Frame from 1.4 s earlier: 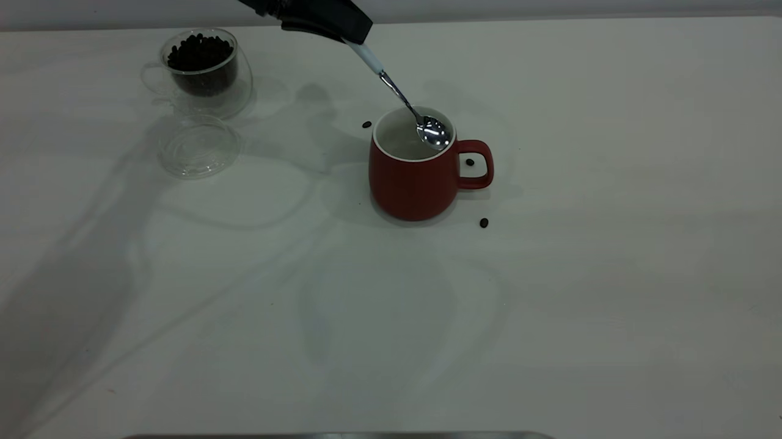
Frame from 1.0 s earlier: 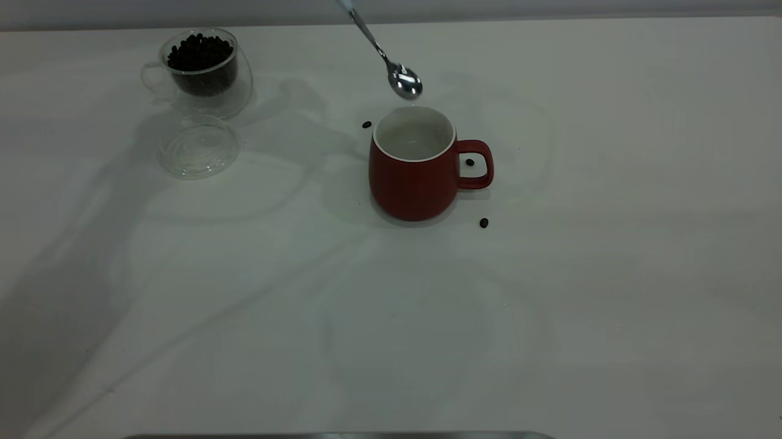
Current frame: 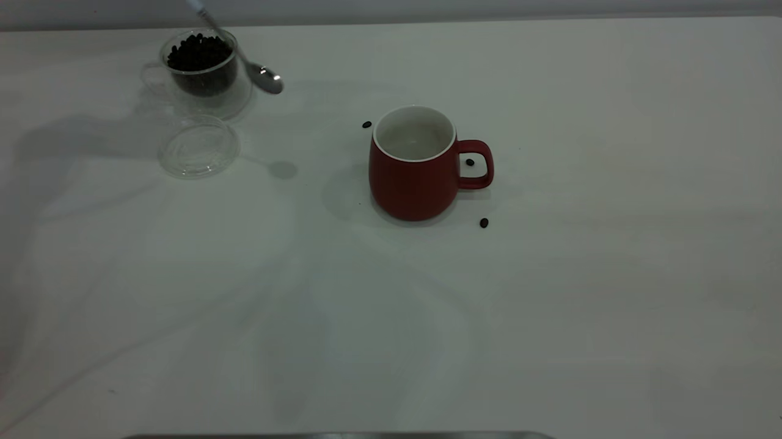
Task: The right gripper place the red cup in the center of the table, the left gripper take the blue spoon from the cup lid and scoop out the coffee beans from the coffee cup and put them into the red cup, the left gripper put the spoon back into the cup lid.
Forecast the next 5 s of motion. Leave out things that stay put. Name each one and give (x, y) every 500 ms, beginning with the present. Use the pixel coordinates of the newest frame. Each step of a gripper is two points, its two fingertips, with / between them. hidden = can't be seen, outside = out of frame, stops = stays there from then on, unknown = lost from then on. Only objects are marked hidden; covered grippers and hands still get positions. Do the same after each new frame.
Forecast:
metal spoon with light blue handle: (231, 41) (135, 61) (108, 77) (129, 90) (140, 116) (158, 123) (177, 127) (183, 134) (183, 143) stops
clear glass cup lid: (198, 148) (198, 148) (198, 148) (198, 148) (198, 148) (201, 148) (214, 148) stops
robot's left gripper: outside (86, 28)/(90, 20) (59, 52)/(62, 43) (83, 70)/(85, 62) (93, 101)/(96, 93) (127, 112)/(129, 104) (142, 116)/(144, 108) (140, 131)/(147, 109) (131, 158)/(148, 123) (53, 64)/(78, 28) outside

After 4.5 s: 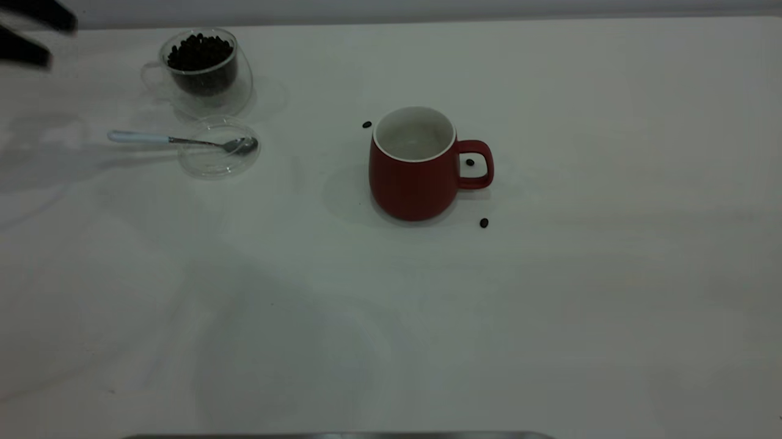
robot's left gripper: (47, 55)/(73, 19) outside outside stops

